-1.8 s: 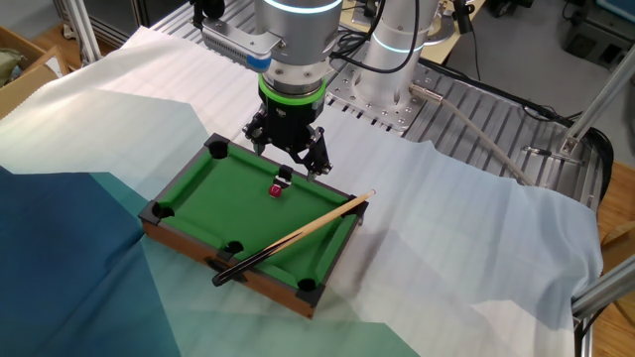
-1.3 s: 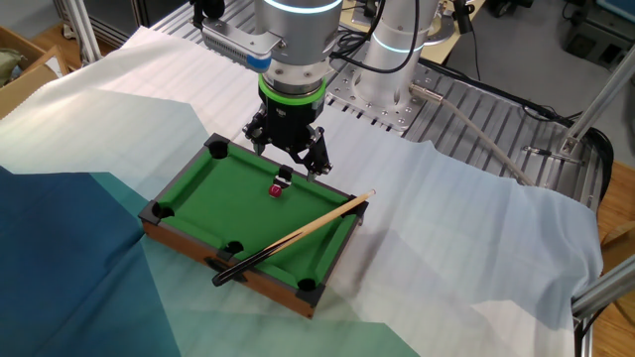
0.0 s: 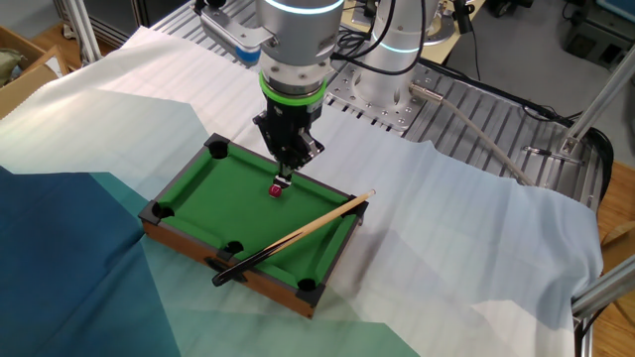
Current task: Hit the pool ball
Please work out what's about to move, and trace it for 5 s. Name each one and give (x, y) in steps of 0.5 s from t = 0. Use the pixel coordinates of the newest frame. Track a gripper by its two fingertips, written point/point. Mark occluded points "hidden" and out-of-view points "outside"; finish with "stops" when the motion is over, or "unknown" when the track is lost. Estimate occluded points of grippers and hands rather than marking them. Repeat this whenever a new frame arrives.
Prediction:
gripper: (287, 172)/(285, 170) (286, 171)/(286, 171) (286, 171)/(286, 171) (286, 170)/(286, 170) (287, 173)/(287, 173) (288, 191)/(288, 191) (278, 213)/(278, 213) (273, 232)/(273, 232) (272, 247)/(272, 247) (271, 247)/(271, 247) (276, 251)/(271, 243)

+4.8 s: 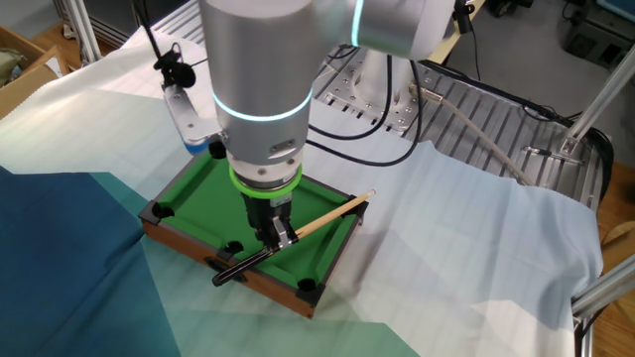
gripper: (271, 249)/(270, 248) (279, 255)/(270, 240) (281, 256)/(271, 238) (277, 251)/(272, 242) (280, 255)/(270, 239) (283, 254)/(273, 237) (282, 254)/(273, 237) (283, 256)/(273, 238) (283, 253)/(273, 234) (286, 260)/(276, 242) (284, 264)/(274, 246)

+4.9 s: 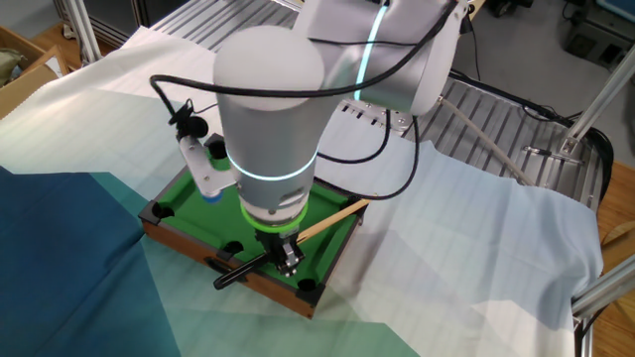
wooden cue stick with black handle: (291, 242) (292, 241) (290, 239) (288, 235) (283, 230) (269, 227) (268, 235) stops
gripper: (284, 267)/(274, 249) (278, 265)/(268, 247) (276, 259)/(269, 249) (274, 254)/(270, 248) (266, 245)/(261, 239) (252, 247)/(246, 241) (254, 258)/(249, 252) stops

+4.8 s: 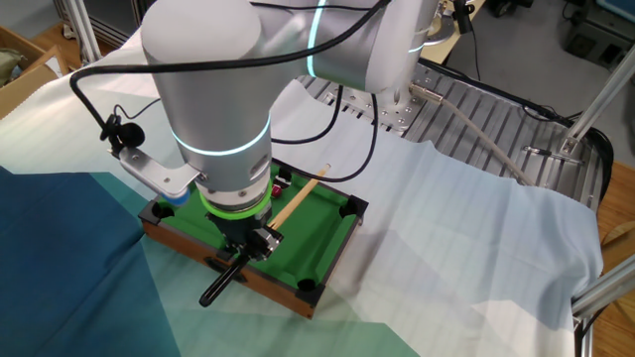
wooden cue stick with black handle: (266, 234) (265, 235) (263, 236) (248, 243) (217, 257) (187, 272) (175, 287) (175, 293) (178, 293) (179, 290) (184, 286)
gripper: (255, 258)/(248, 254) (254, 260)/(247, 255) (265, 254)/(258, 250) (248, 264)/(242, 260) (210, 285)/(203, 280) (176, 297)/(168, 292) (162, 313)/(154, 308) (163, 323)/(155, 318) (163, 321)/(156, 316) (164, 325)/(156, 319) (171, 312)/(164, 307)

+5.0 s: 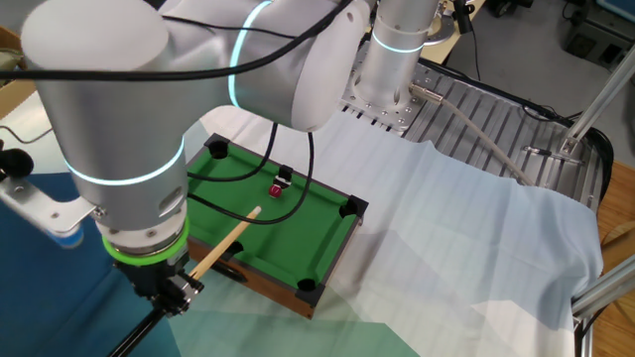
wooden cue stick with black handle: (184, 286) (186, 282) (189, 278) (196, 274) (202, 272) (201, 273) (200, 274) (211, 267) (229, 257) (205, 278) (182, 289)
gripper: (172, 313)/(165, 308) (175, 307)/(168, 302) (176, 305)/(168, 300) (187, 303)/(180, 298) (190, 299)/(182, 294) (190, 297)/(182, 292) (189, 300)/(181, 295) (195, 297)/(187, 292) (217, 287)/(210, 283) (184, 308)/(177, 303) (169, 319)/(161, 314)

